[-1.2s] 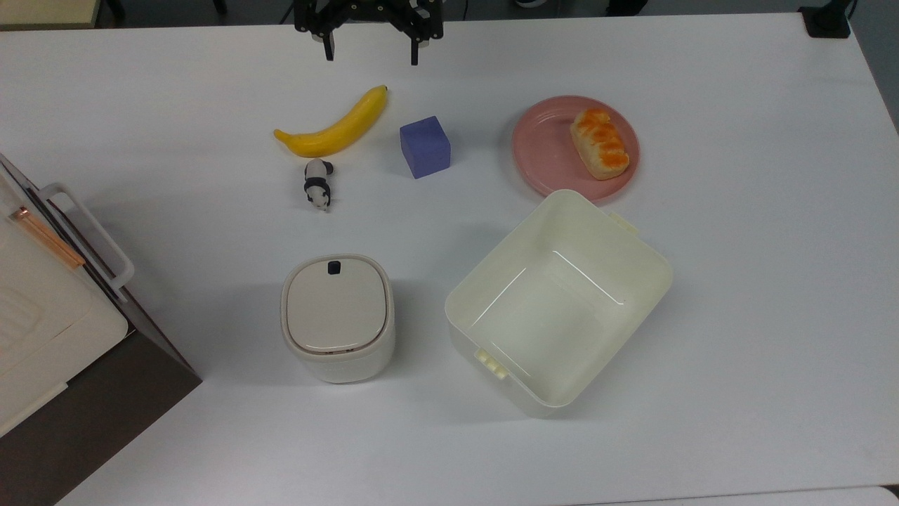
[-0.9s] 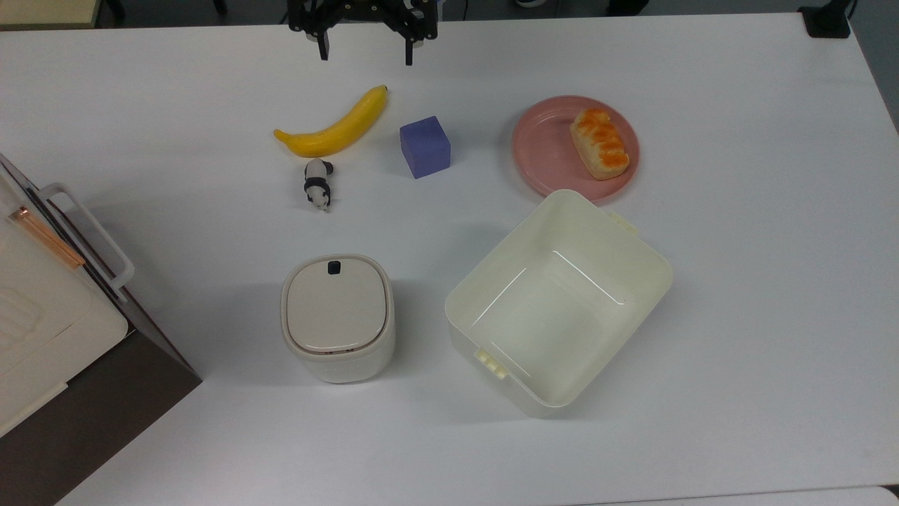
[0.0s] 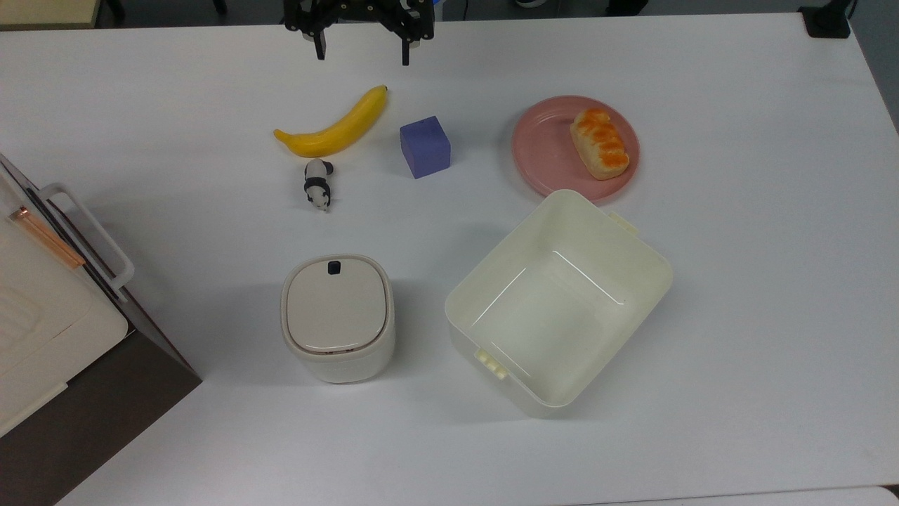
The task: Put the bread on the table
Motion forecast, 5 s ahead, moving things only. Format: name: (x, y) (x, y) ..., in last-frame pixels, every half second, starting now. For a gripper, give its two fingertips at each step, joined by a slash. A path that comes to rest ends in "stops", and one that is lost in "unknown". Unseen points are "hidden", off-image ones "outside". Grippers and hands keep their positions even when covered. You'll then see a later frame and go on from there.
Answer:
orange-topped bread roll: (600, 142) (600, 142) (600, 142) (600, 142) (600, 142) (600, 142) (600, 142) (600, 142) (599, 142) (543, 146) (476, 150)
gripper: (325, 54)/(402, 59) (390, 56)/(465, 53) (512, 42)/(580, 25) (573, 66)/(630, 42) (573, 118)/(623, 96) (575, 139)/(623, 116) (575, 148)/(624, 129) (576, 154)/(622, 138) (588, 152)/(609, 145) (578, 119)/(601, 111) (462, 152)/(489, 145)

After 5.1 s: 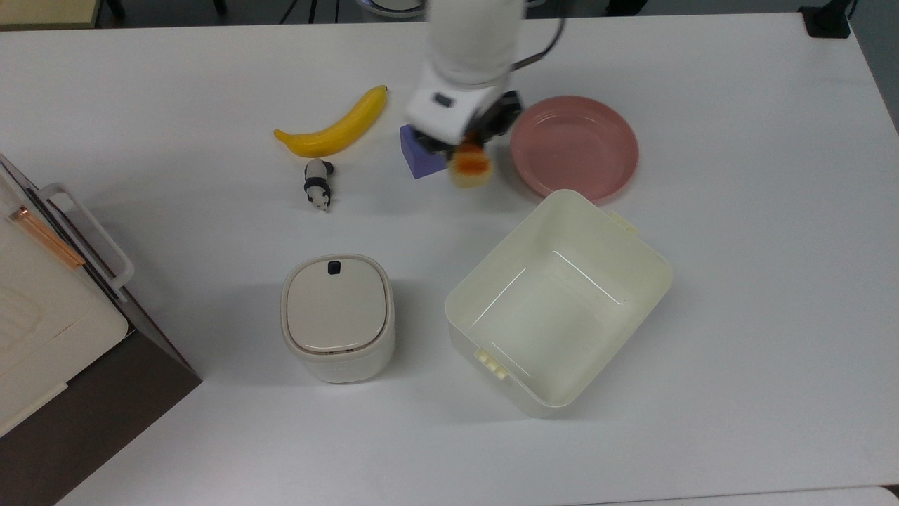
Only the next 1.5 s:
orange-topped bread roll: (469, 150) (409, 202) (397, 230) (400, 219)
gripper: (448, 155)/(476, 148) (390, 196)/(433, 187) (360, 197)/(426, 186) (330, 117)/(403, 116)

